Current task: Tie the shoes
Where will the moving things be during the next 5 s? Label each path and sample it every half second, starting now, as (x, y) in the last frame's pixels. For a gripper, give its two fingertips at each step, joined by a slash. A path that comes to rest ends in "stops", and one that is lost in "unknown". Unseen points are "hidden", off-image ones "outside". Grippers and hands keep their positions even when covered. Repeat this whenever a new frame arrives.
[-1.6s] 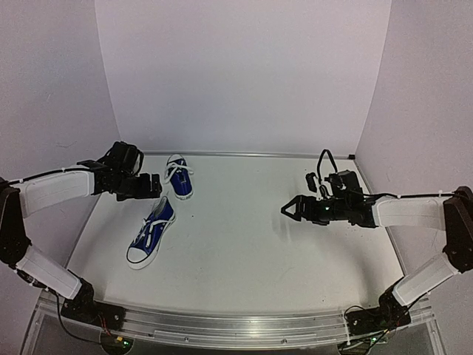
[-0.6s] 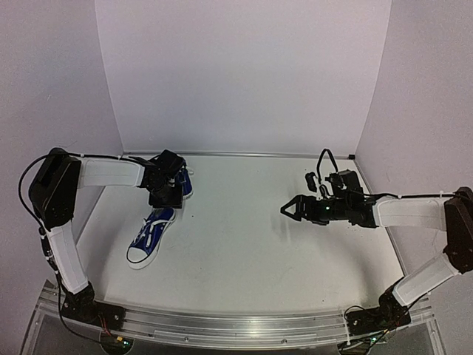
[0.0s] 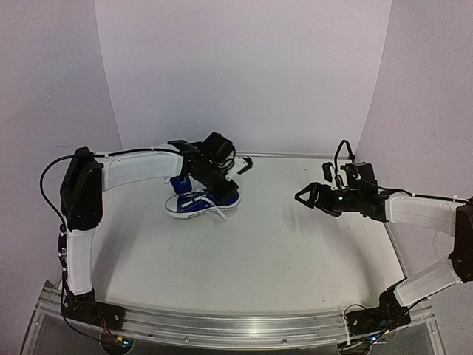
blue canvas sneaker: (203, 203) (220, 218) (234, 232) (234, 232) (234, 232) (237, 232) (243, 233) (246, 235) stops
white shoelace: (202, 203) (221, 214) (236, 223) (236, 223) (236, 223) (239, 225) (246, 228) (248, 230) (246, 230) (241, 230) (239, 230)
left gripper: (231, 197)/(235, 194) (222, 201)/(227, 198) (213, 206)/(219, 201) (206, 213)/(212, 204) (205, 216)/(211, 207) (217, 222)/(223, 217) (230, 226)/(235, 222) (229, 229)/(233, 226) (221, 226)/(224, 224) (209, 223)/(215, 219) (222, 219)/(229, 215)
right gripper: (294, 198)/(295, 196) (282, 209)/(283, 206) (269, 215)/(269, 212) (252, 196)/(252, 194) (248, 207)/(247, 203) (256, 214)/(255, 212) (264, 221)/(263, 219) stops

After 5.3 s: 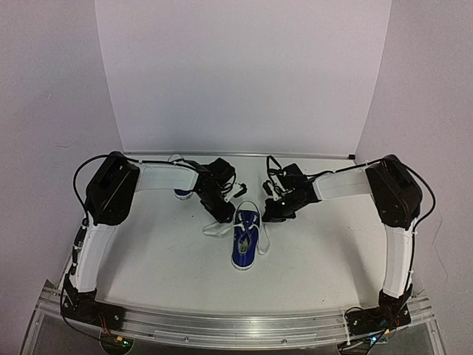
white shoelace: (239, 230) (240, 231) (242, 231) (244, 236) (244, 242) (242, 245) (243, 227) (235, 216) (222, 226) (217, 231) (220, 234)
left gripper: (225, 224)/(231, 221) (215, 223)/(217, 221) (208, 215)/(210, 214) (229, 236)/(231, 234) (228, 246)/(230, 245) (224, 245)/(226, 244) (193, 202)/(194, 201) (186, 184)/(188, 182) (191, 204)/(192, 202) (200, 217)/(200, 214) (212, 224)/(212, 222)
right gripper: (263, 221)/(262, 219) (267, 223)/(266, 220) (269, 220)/(268, 217) (258, 230)/(258, 228) (257, 245)/(257, 243) (257, 248)/(257, 246) (281, 197)/(281, 195) (252, 154)/(252, 152) (212, 185)/(212, 182) (210, 204)/(210, 201) (238, 213)/(236, 209)

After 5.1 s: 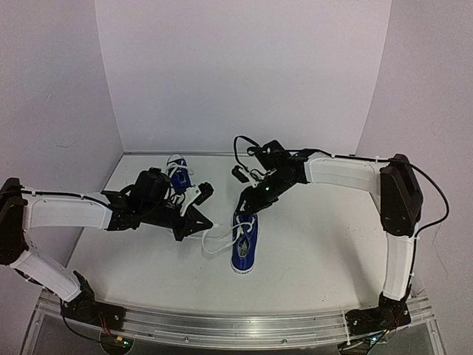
white shoelace: (220, 234) (220, 234) (218, 232) (223, 230) (227, 231) (229, 231) (231, 232) (233, 234) stops
left gripper: (213, 226)/(213, 224) (216, 224)/(216, 222) (214, 215)/(214, 214) (228, 212)/(228, 210) (237, 214)/(237, 213) (238, 214)/(238, 213) (240, 219)/(240, 217) (243, 226)/(243, 224) (245, 229)/(245, 227) stops
right gripper: (239, 214)/(236, 211) (241, 224)/(238, 220) (244, 229)/(241, 224) (247, 226)/(245, 222) (248, 223)/(246, 219) (249, 220)/(249, 217) stops

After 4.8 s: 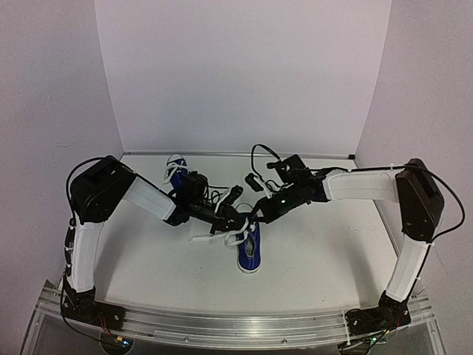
white shoelace: (233, 234) (236, 234) (237, 232) (237, 232) (237, 231) (237, 230) (238, 229) (239, 228) (244, 220) (245, 221) (246, 226)
left gripper: (247, 226)/(247, 224) (246, 230)/(246, 228) (246, 228)/(246, 225) (249, 227)/(249, 224) (243, 224)/(242, 218) (229, 219)/(228, 208) (210, 238)/(211, 234) (207, 239)/(209, 237) (187, 214)/(189, 213) (162, 207)/(163, 205) (147, 216)/(148, 214)
right gripper: (250, 220)/(249, 217) (250, 220)/(248, 215) (259, 222)/(258, 219) (257, 227)/(255, 223) (256, 230)/(254, 226) (256, 229)/(255, 226) (258, 226)/(257, 224) (260, 226)/(259, 223) (296, 211)/(295, 209) (323, 222)/(323, 220) (334, 233)/(334, 231)

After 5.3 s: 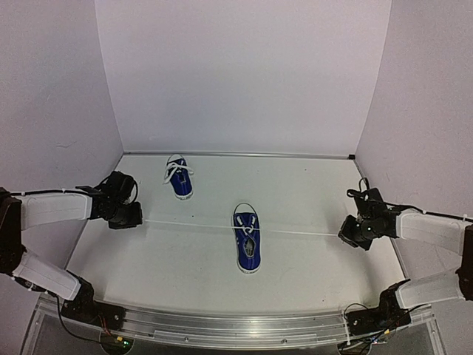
left gripper: (141, 222)/(142, 220) (150, 226)/(151, 224) (164, 225)/(165, 221) (164, 189)/(165, 177) (207, 229)/(214, 223) (222, 236)/(227, 233) (227, 237)/(230, 234) (229, 238)/(230, 235) (229, 234)/(231, 232) (232, 227)/(233, 226) (247, 214)/(248, 212)
right gripper: (338, 237)/(338, 234) (330, 237)/(330, 235) (315, 227)/(315, 224) (315, 181)/(316, 178) (303, 162)/(305, 159) (304, 165)/(305, 162) (301, 168)/(302, 165) (300, 170)/(301, 167) (299, 172)/(301, 169) (291, 183)/(292, 179) (267, 202)/(267, 198)

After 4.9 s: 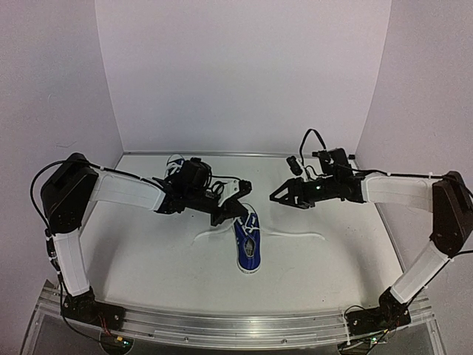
left gripper: (247, 214)/(248, 212) (250, 214)/(250, 212) (249, 217)/(250, 214) (248, 220)/(249, 215) (246, 222)/(248, 216) (250, 218)/(250, 215) (246, 223)/(247, 212) (250, 222)/(250, 211) (253, 222)/(253, 218) stops
right gripper: (270, 200)/(270, 196) (255, 211)/(254, 207) (251, 215)/(251, 212) (250, 216)/(249, 214) (246, 216)/(246, 214) (247, 217)/(247, 214) (248, 217)/(248, 214) (250, 215)/(250, 213) (253, 215)/(252, 212) (285, 219)/(283, 215) (311, 231)/(304, 230)

